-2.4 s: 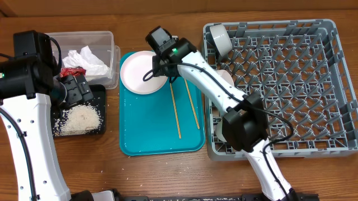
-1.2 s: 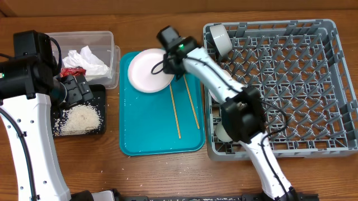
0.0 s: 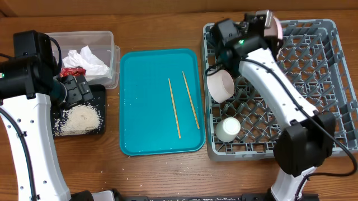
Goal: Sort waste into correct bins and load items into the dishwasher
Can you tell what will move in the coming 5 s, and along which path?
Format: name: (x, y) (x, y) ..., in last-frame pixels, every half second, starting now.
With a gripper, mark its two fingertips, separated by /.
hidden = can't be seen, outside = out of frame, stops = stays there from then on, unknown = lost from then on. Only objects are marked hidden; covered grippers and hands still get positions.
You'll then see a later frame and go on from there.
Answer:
pink plate: (272, 38) (256, 50) (254, 51) stops
wooden chopstick: (175, 108) (175, 108) (175, 108) (175, 108) (175, 108) (175, 108) (174, 101) (174, 94) (180, 81) (221, 64) (255, 78)
robot's right gripper: (282, 45)/(282, 45) (264, 48)/(281, 50) (249, 35)/(282, 39) (203, 44)/(234, 44) (168, 88)/(193, 81) (163, 101)/(182, 96) (167, 106)/(178, 103) (176, 105)/(176, 105) (179, 74)/(179, 74) (219, 49)/(219, 49) (258, 76)/(258, 76)

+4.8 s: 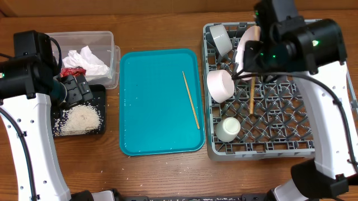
wooden chopstick: (254, 70) (256, 89) (254, 110) (250, 119) (246, 122) (243, 123) stops
wooden chopstick: (191, 100) (191, 100) (191, 100) (191, 100) (191, 100) (191, 100) (188, 102) (185, 95) (205, 72) (230, 77) (252, 101)
robot's right gripper: (255, 63)/(255, 63) (257, 81)/(257, 81) (256, 99)/(259, 99) (243, 89)/(259, 88) (172, 78)/(193, 70) (178, 93)/(193, 87) (182, 100)/(186, 98) (185, 98)/(185, 97) (197, 60)/(197, 60) (263, 84)/(263, 84) (259, 96)/(260, 96)

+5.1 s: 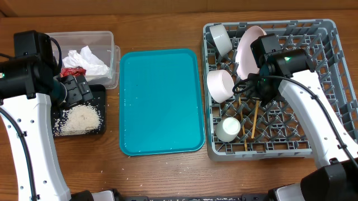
wooden chopstick: (257, 106) (256, 104) (251, 118) stops
robot's left gripper: (52, 111)/(86, 96) (52, 111)/(86, 96) (52, 111)/(86, 96) (52, 111)/(86, 96) (52, 111)/(86, 96) (52, 111)/(86, 96) (52, 111)/(86, 96) (52, 111)/(86, 96) (52, 111)/(86, 96) (50, 112)/(84, 97) (33, 93)/(69, 76)
robot's right gripper: (259, 95)/(259, 95) (256, 93)/(257, 93) (245, 95)/(266, 94) (246, 69)/(283, 66) (261, 58)/(300, 57) (277, 71)/(313, 71) (265, 103)/(295, 102) (260, 113)/(288, 111) stops

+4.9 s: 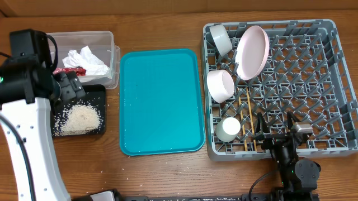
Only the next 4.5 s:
robot's left gripper: (38, 106)/(74, 91) (42, 72)/(80, 62) (83, 107)/(115, 105) (91, 117)/(121, 115) stops

